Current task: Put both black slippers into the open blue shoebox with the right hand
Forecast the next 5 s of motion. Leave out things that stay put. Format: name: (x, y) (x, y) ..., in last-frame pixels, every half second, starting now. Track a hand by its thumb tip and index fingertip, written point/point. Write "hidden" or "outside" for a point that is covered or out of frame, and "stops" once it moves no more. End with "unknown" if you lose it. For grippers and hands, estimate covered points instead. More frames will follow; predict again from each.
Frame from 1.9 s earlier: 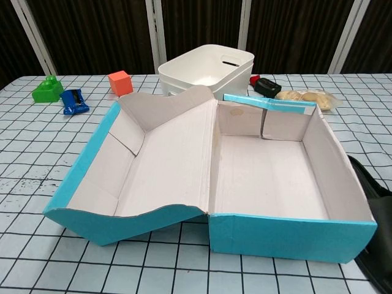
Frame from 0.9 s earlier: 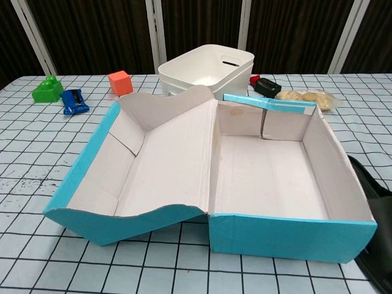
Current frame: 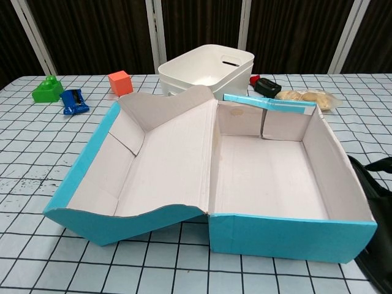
black slipper: (379, 227) (379, 227) (378, 229) (378, 230) (377, 217) (374, 181) (368, 139) (344, 116) (300, 121) (266, 139) (245, 154)
right robot hand: (391, 242)/(364, 167) (391, 247)/(360, 179) (391, 248)/(359, 182) (391, 246)/(361, 184) (391, 233)/(361, 172) (391, 204)/(373, 137) (391, 170)/(377, 96) (366, 146)/(352, 68) (308, 138)/(312, 70) (267, 147)/(282, 91) (245, 159)/(262, 110)

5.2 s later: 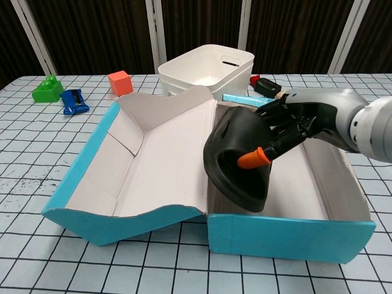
black slipper: (239, 157) (235, 162) (241, 174) (245, 175) (240, 178) (241, 171) stops
right robot hand: (238, 162)/(254, 115) (235, 168)/(251, 124) (244, 197)/(255, 144) (249, 206)/(253, 147) (242, 205)/(235, 136) (246, 192)/(238, 131) (251, 189)/(241, 126) (263, 181)/(248, 110) (274, 124)/(262, 45) outside outside

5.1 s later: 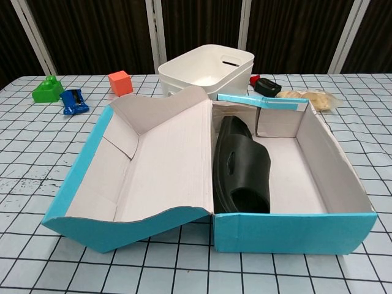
black slipper: hidden hidden hidden hidden hidden hidden hidden hidden (372, 55) (321, 54) (298, 91)
right robot hand: outside outside outside outside outside outside outside outside (391, 42)/(391, 0) (338, 38)/(341, 0) (314, 77)/(311, 36)

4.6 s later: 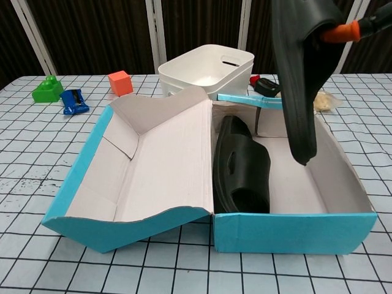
black slipper: (241, 170) (241, 170) (241, 170) (242, 171) (240, 173) (236, 176) (245, 173) (255, 177) (260, 184) (262, 182) (265, 179)
black slipper: (304, 54) (297, 100) (291, 135) (287, 147) (282, 154) (281, 166) (289, 158) (308, 170) (319, 178) (316, 173) (315, 168)
blue shoebox: (211, 171) (211, 171) (211, 172) (212, 173) (212, 176) (212, 179) (218, 175) (227, 180) (229, 186) (233, 184) (236, 180)
right robot hand: (321, 37)/(325, 0) (313, 87)/(307, 45) (306, 127)/(294, 83) (302, 143)/(288, 100) (295, 151)/(281, 108) (292, 162)/(277, 117) (300, 153)/(285, 109) (320, 167)/(290, 118) (330, 174)/(289, 126) (327, 167)/(294, 121) (336, 157)/(299, 111)

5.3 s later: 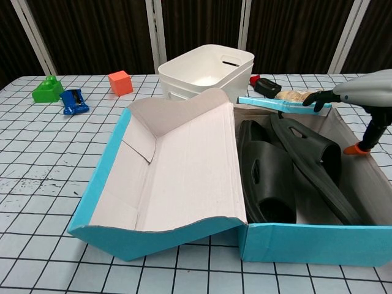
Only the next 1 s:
right robot hand: (344, 151)/(303, 104) (362, 108)/(328, 63) outside

